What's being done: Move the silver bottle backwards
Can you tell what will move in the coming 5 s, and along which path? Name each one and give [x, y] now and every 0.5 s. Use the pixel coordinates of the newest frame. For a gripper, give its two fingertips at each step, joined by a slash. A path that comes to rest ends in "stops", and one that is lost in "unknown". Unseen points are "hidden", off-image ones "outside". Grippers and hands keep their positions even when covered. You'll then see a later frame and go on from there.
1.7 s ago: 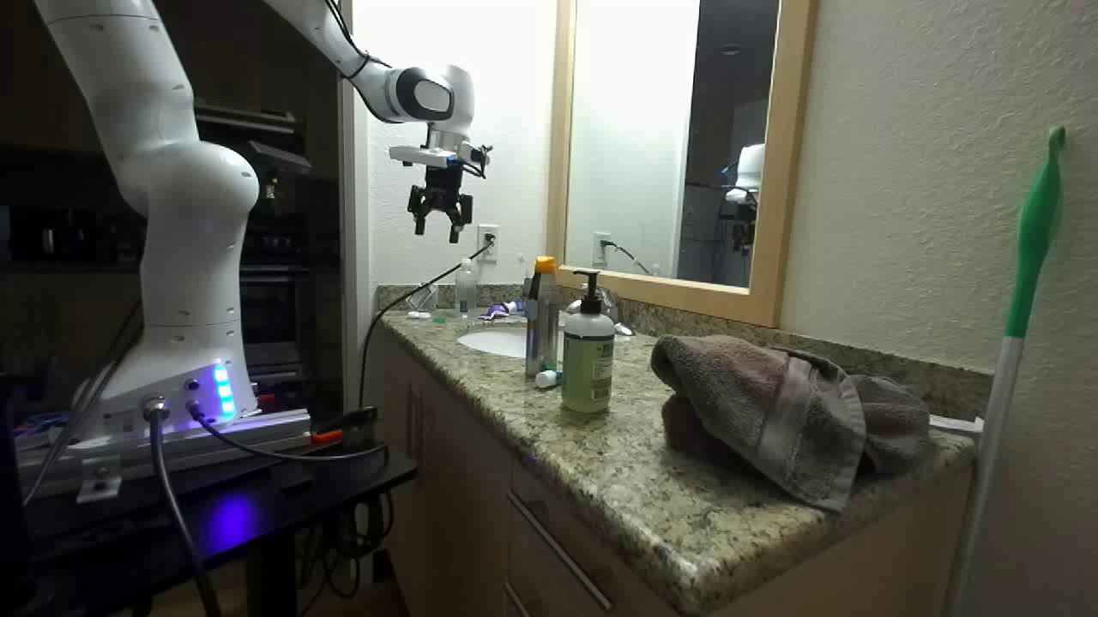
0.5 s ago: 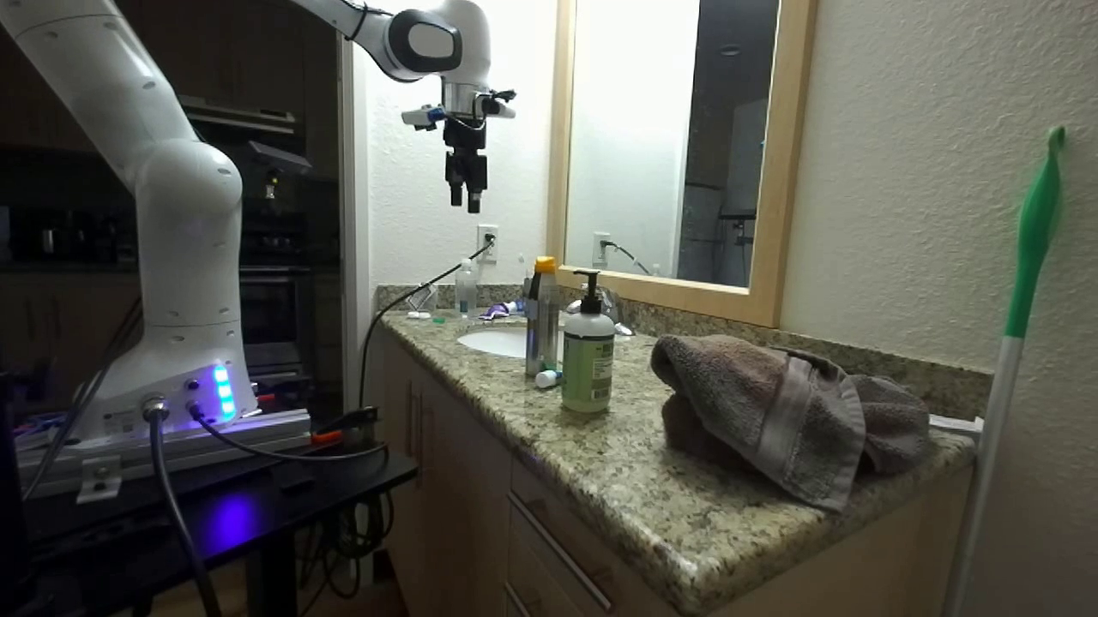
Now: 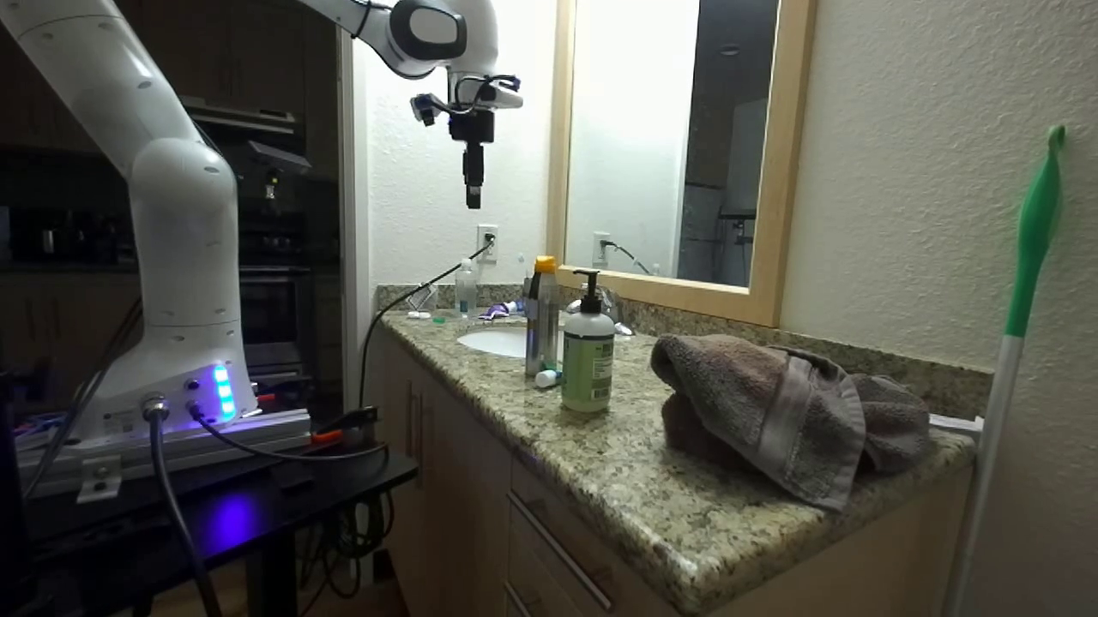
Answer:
silver spray bottle with orange cap: [542, 320] [542, 320] [542, 320] [542, 320] [542, 320] [542, 320] [540, 320] [536, 320] [536, 317] [545, 286] [556, 171]
gripper: [476, 208]/[473, 206] [472, 205]/[486, 201] [486, 187]/[509, 183] [522, 199]/[561, 198] [529, 230]/[570, 232] [520, 260]/[561, 265] [516, 275]/[557, 282] [515, 285]/[555, 292] [522, 291]/[547, 294] [537, 267]/[562, 269] [551, 134]/[573, 134]

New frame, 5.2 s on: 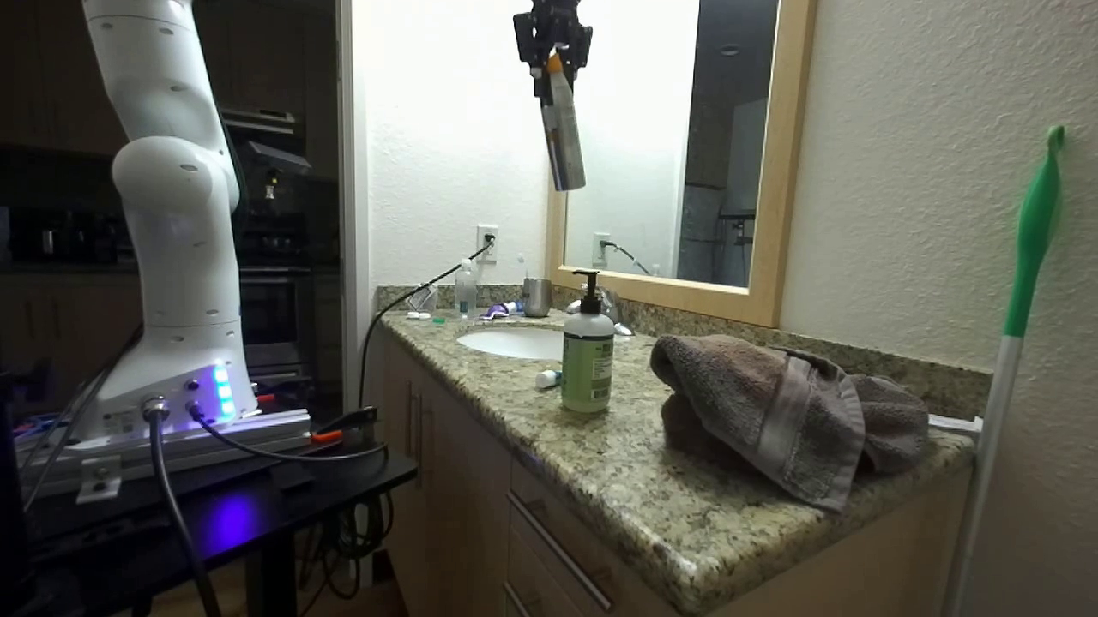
silver spray bottle with orange cap: [561, 125] [587, 148] [612, 171] [637, 193] [645, 210] [658, 248] [674, 264] [676, 287] [675, 294] [674, 302] [669, 309]
gripper: [544, 94]/[567, 96] [539, 77]/[563, 80] [584, 111]/[608, 116] [627, 167]/[648, 169] [636, 177]/[657, 178] [647, 224]/[669, 226] [662, 241]/[684, 241] [664, 262]/[688, 263] [664, 276]/[688, 278] [662, 277]/[685, 280] [654, 285]/[677, 288]

